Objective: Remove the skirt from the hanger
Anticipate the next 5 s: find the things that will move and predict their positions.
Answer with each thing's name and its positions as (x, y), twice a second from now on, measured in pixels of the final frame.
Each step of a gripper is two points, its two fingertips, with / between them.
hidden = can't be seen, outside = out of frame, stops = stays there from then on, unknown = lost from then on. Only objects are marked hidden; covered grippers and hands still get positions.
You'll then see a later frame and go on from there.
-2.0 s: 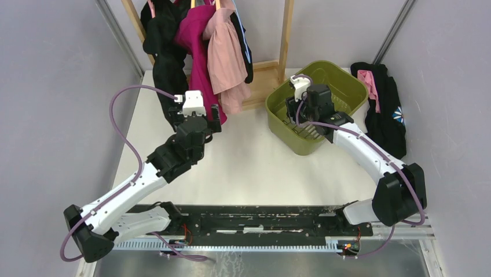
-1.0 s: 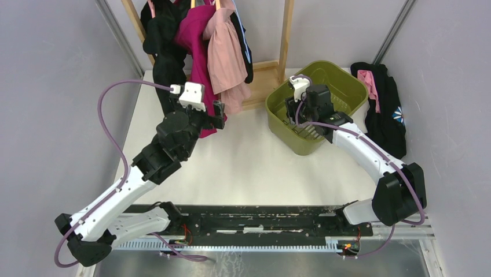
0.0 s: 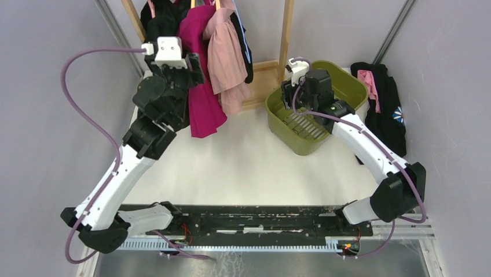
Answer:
black pleated skirt: (169, 61) (169, 61) (169, 61) (169, 61) (168, 60) (166, 56) (164, 53) (158, 49) (156, 50) (155, 50) (164, 58)
robot's left gripper: (172, 55)/(196, 54) (148, 25)/(170, 23) (135, 9)/(156, 7) (144, 10)/(162, 9) (151, 17)/(166, 16) (148, 24)/(167, 21) (141, 31)/(163, 28) (151, 35)/(156, 35) (153, 34)/(154, 34) (155, 32)/(156, 31) (159, 40)/(160, 40)
robot's right gripper: (281, 98)/(292, 93) (281, 101)/(292, 96) (281, 102)/(291, 97) (280, 103)/(291, 98) (281, 103)/(291, 98) (282, 104)/(292, 99) (282, 105)/(292, 100) stops

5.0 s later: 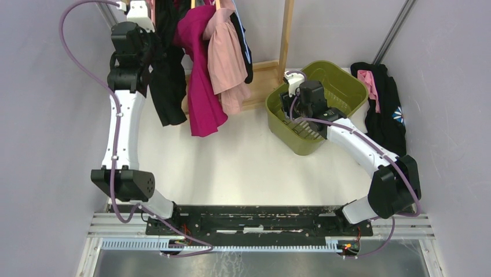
black pleated skirt: (164, 58) (171, 81) (183, 102) (209, 119) (234, 134) (235, 131) (234, 134) (237, 145) (237, 145) (236, 144) (238, 141)
pink plastic hanger: (153, 11) (156, 38) (166, 68) (186, 95) (202, 113) (206, 102) (218, 102) (236, 105) (233, 104) stops
magenta pleated skirt: (202, 67) (205, 67) (207, 63) (209, 53) (201, 47) (192, 44) (197, 45) stops
pale pink garment: (227, 58) (229, 58) (235, 54) (246, 45) (247, 39) (240, 41) (244, 42) stops
robot's left gripper: (159, 40)/(160, 40) (164, 69)/(166, 69) (171, 101)/(172, 101) (190, 129)/(191, 129) (204, 144)/(205, 145) (204, 130)/(205, 130) (215, 133)/(216, 134) (225, 132)/(226, 133) stops
robot's right gripper: (282, 108)/(292, 104) (282, 112)/(292, 107) (283, 113)/(292, 109) (284, 117)/(293, 112) (290, 115)/(300, 110) (291, 103)/(302, 98) (266, 109)/(275, 102) (254, 100)/(264, 92) (247, 106)/(256, 99) (257, 100)/(257, 100) (245, 107)/(245, 107)

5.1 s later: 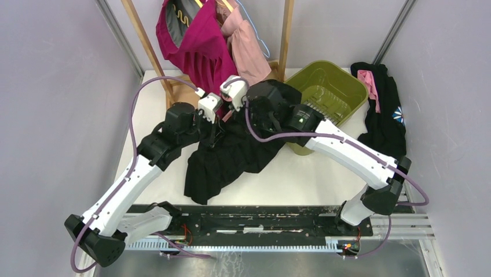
black pleated skirt: (239, 140) (234, 139) (229, 148) (231, 150) (235, 152) (235, 153) (244, 141) (255, 128) (254, 129) (255, 129) (252, 124)
pink plastic hanger: (232, 106) (229, 104) (234, 114) (238, 119) (240, 121) (242, 117) (245, 108) (248, 98) (249, 100) (249, 101) (242, 95)
robot's left gripper: (223, 130)/(223, 131) (217, 129)/(218, 130) (218, 137)/(219, 138) (221, 140)/(221, 141) (223, 145)/(224, 146) (218, 138)/(219, 139) (207, 113)/(217, 124) (210, 103)/(223, 112) (214, 98)/(223, 103) (208, 91)/(208, 91) (185, 77)/(185, 77)
robot's right gripper: (235, 119)/(235, 119) (239, 133)/(250, 116) (253, 113)/(266, 93) (256, 126)/(263, 107) (258, 126)/(263, 109) (260, 127)/(260, 126) (264, 120)/(265, 119) (267, 118)/(268, 117) (268, 121)/(268, 120) (270, 122)/(270, 122) (267, 118)/(268, 117)

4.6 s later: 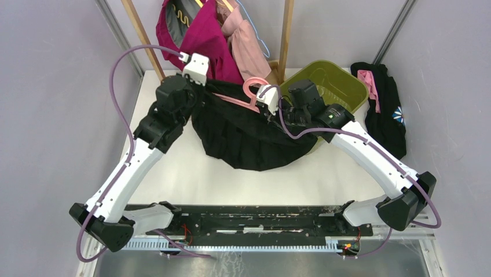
black pleated skirt: (252, 125) (252, 123) (253, 128) (255, 131) (256, 135) (257, 138) (257, 140) (255, 141) (254, 142) stops
pink plastic hanger: (248, 100) (239, 93) (241, 98) (242, 102) (241, 105) (239, 108) (237, 110) (235, 115) stops
robot's left gripper: (198, 81)/(198, 81) (183, 80)/(183, 80) (175, 83)/(186, 85) (181, 80)/(194, 86) (220, 106)/(226, 118) (232, 110)/(235, 123) (237, 116)/(239, 129) (231, 110)/(234, 125) (237, 113)/(239, 128) (244, 121)/(244, 125) (243, 122)/(243, 122)
robot's right gripper: (269, 122)/(269, 122) (267, 116)/(267, 115) (270, 120)/(270, 119) (270, 125)/(270, 124) (267, 126)/(267, 125) (264, 127)/(265, 126) (264, 129)/(264, 128) (262, 132)/(262, 131) (263, 132)/(263, 131) (266, 131)/(266, 130) (266, 127)/(267, 126)

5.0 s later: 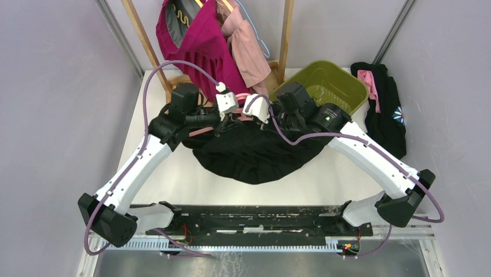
black pleated skirt: (255, 145) (256, 142) (254, 138) (253, 134) stops
pink plastic hanger: (233, 117) (231, 109) (229, 104) stops
robot's left gripper: (242, 121)/(242, 121) (241, 110)/(241, 110) (241, 106)/(241, 106) (239, 102)/(239, 102) (239, 102)/(239, 102) (238, 103)/(238, 103) stops
robot's right gripper: (266, 125)/(266, 124) (266, 110)/(269, 105) (263, 107)/(275, 89) (263, 110)/(279, 88) (250, 109)/(265, 89) (256, 93)/(258, 91) (272, 79)/(272, 79) (257, 103)/(269, 90) (248, 102)/(261, 88) (246, 88)/(255, 79) (255, 81)/(255, 81)

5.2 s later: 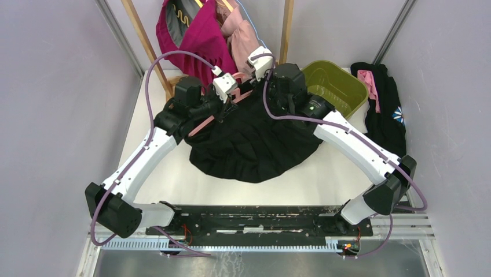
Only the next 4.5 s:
black pleated skirt: (253, 133) (263, 122) (273, 109) (283, 99) (274, 107) (265, 115) (264, 117) (274, 108) (280, 100) (263, 115)
pink plastic hanger: (228, 103) (229, 97) (231, 91) (231, 87) (226, 94) (220, 102) (223, 100) (237, 85) (237, 85) (218, 110)
robot's left gripper: (236, 105)/(236, 105) (237, 97)/(237, 97) (246, 86)/(246, 86) (253, 81)/(253, 81) (247, 95)/(247, 95) (228, 104)/(228, 104) (233, 96)/(233, 96) (253, 81)/(253, 81) (254, 79)/(254, 79) (232, 106)/(232, 106)
robot's right gripper: (255, 80)/(255, 80) (237, 84)/(237, 84) (237, 80)/(237, 80) (237, 79)/(237, 79) (251, 71)/(251, 71) (265, 66)/(265, 66) (270, 63)/(270, 63) (262, 67)/(262, 67) (260, 69)/(260, 69) (261, 63)/(261, 63)

